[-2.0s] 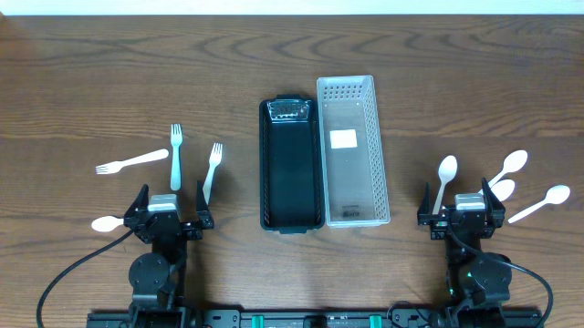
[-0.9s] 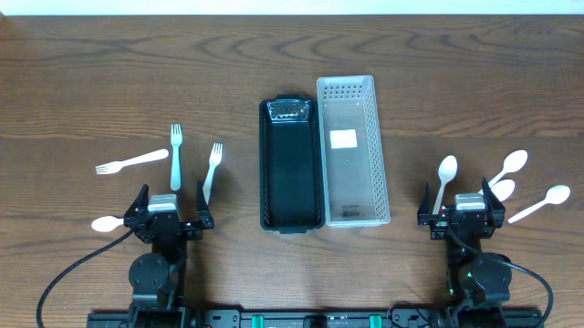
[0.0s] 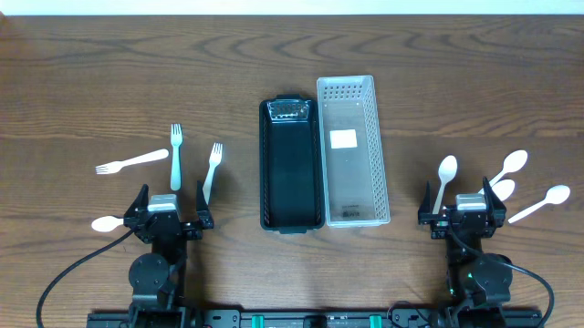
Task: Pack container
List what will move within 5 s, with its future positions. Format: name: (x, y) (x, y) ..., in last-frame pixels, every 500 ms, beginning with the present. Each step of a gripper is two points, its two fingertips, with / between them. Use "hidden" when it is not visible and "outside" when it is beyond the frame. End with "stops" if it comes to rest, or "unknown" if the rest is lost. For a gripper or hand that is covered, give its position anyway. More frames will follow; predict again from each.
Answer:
white plastic spoon: (443, 186) (443, 186) (443, 186) (443, 186) (441, 186) (439, 186) (437, 185) (406, 119) (367, 142) (343, 165) (343, 164)
robot's left gripper: (147, 186)/(197, 183) (150, 187)/(198, 181) (146, 153)/(196, 144) (155, 150)/(204, 142) stops
robot's right gripper: (429, 183)/(482, 179) (431, 178)/(482, 178) (434, 165)/(487, 165) (423, 157)/(469, 165) (417, 162)/(458, 173) (422, 177)/(450, 186) (436, 182)/(436, 182) (416, 110)/(416, 110) (353, 143)/(353, 143) (341, 150)/(360, 149) (489, 81)/(528, 103)

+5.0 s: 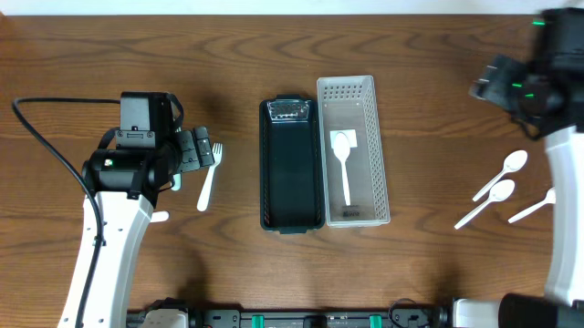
white plastic spoon: (504, 172) (504, 172) (504, 172) (504, 172) (500, 170) (488, 154) (409, 99) (354, 131) (352, 145) stops
white plastic spoon: (488, 201) (488, 201) (488, 201) (487, 202) (485, 205) (488, 215) (488, 217) hidden hidden (488, 217) (488, 217)
robot's right gripper: (489, 81)/(528, 103) (515, 150)/(547, 178) (488, 167)/(516, 191) (492, 168)/(512, 182) (500, 173)/(503, 176) (488, 168)/(488, 168) (415, 79)/(415, 79) (349, 131)/(349, 131) (346, 132)/(360, 130) (520, 98)/(552, 117) (494, 172)/(517, 191)

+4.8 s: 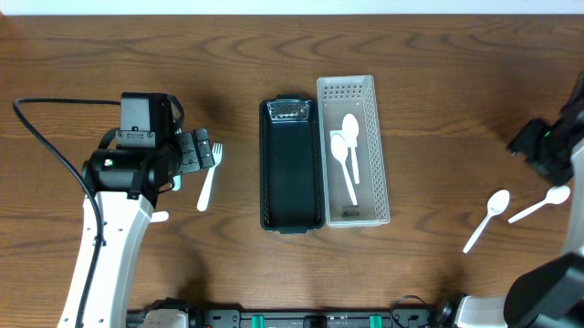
white plastic spoon: (488, 217) (488, 217) (488, 217) (477, 191) (458, 170) (409, 168) (360, 166) (340, 165) stops
robot's right gripper: (515, 150)/(540, 170) (475, 197)/(498, 216) (470, 202)/(494, 223) (483, 211)/(483, 211) (455, 130)/(455, 130) (352, 132)/(352, 132) (338, 156)/(348, 155) (446, 77)/(477, 89) (548, 138)/(578, 177) (520, 178)/(546, 212) (519, 180)/(541, 206)

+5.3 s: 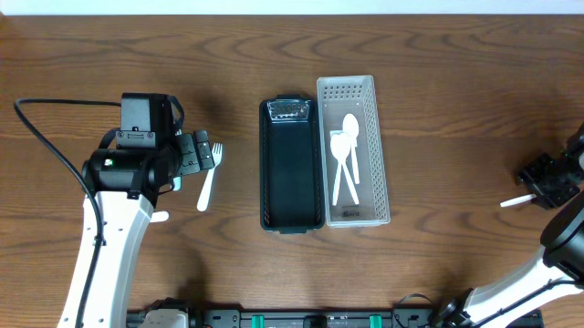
white plastic spoon: (537, 194) (508, 151) (478, 108) (385, 120) (349, 151) (346, 155) stops
white plastic fork: (210, 176) (210, 176) (210, 176) (210, 176) (210, 176) (210, 176) (210, 176) (210, 176) (209, 178) (207, 181) (236, 155)
robot's left gripper: (155, 155)/(204, 146) (155, 155)/(204, 146) (155, 155)/(204, 146) (155, 155)/(204, 146) (155, 158)/(204, 151) (160, 141)/(208, 141) (178, 152)/(219, 157) (188, 165)/(227, 171) (198, 168)/(221, 172) (209, 174)/(211, 174) (245, 123)/(247, 123)
robot's right gripper: (521, 185)/(535, 201) (528, 194)/(528, 194) (475, 119)/(475, 119) (366, 122)/(366, 122) (342, 144)/(360, 143) (416, 68)/(450, 72) (452, 78)/(487, 86) (454, 78)/(489, 86) (455, 80)/(489, 87) (458, 77)/(492, 85) (474, 76)/(508, 85)

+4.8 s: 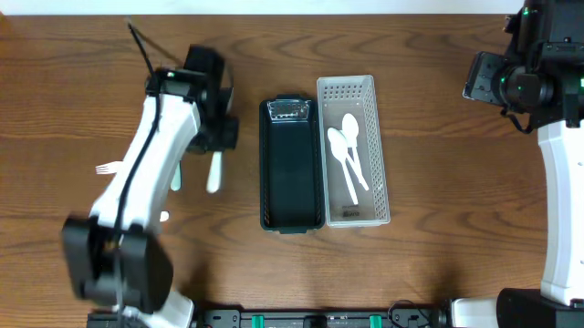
white plastic fork: (218, 152) (273, 160) (293, 167) (291, 174) stops
light blue plastic fork: (176, 157) (176, 157) (176, 157) (176, 157) (176, 157) (176, 157) (177, 157) (177, 157) (190, 158) (241, 129) (288, 153)
robot's left gripper: (220, 143)/(223, 143) (293, 138)/(296, 138) (288, 163)/(302, 164) (228, 115)/(265, 122) (118, 113)/(160, 107) (153, 138)/(187, 136) (161, 152)/(193, 152) (169, 154)/(185, 154) (190, 160)/(193, 160) (235, 109)/(238, 109) (300, 146)/(303, 146)

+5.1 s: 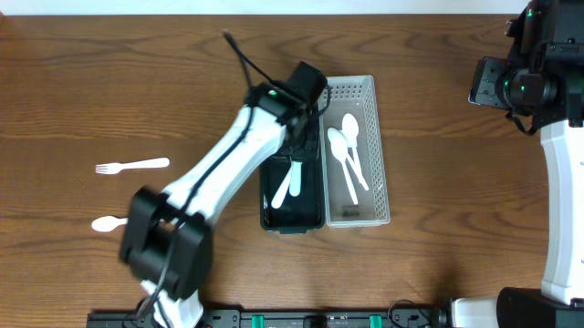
light blue plastic fork: (297, 161) (298, 171) stops
pinkish white plastic fork: (132, 166) (132, 166) (132, 166) (132, 166) (132, 166) (132, 165) (132, 165) (136, 159) (141, 159) (248, 126) (287, 170)
robot's left gripper: (299, 155)/(302, 155) (282, 156)/(305, 162) (124, 100)/(163, 81) (96, 158)/(106, 117) (119, 178)/(128, 142) (123, 174)/(134, 139) (125, 172)/(136, 142) (134, 160)/(135, 158) (144, 158)/(145, 157) (254, 120)/(257, 119) (283, 165)/(292, 165)
robot's right gripper: (477, 81)/(510, 88) (477, 83)/(510, 90) (477, 84)/(511, 91) (477, 88)/(510, 95) (476, 92)/(510, 99) (476, 92)/(511, 99) (478, 92)/(512, 99) (478, 92)/(512, 99) (478, 92)/(512, 99) (478, 92)/(512, 99) (478, 98)/(511, 105)

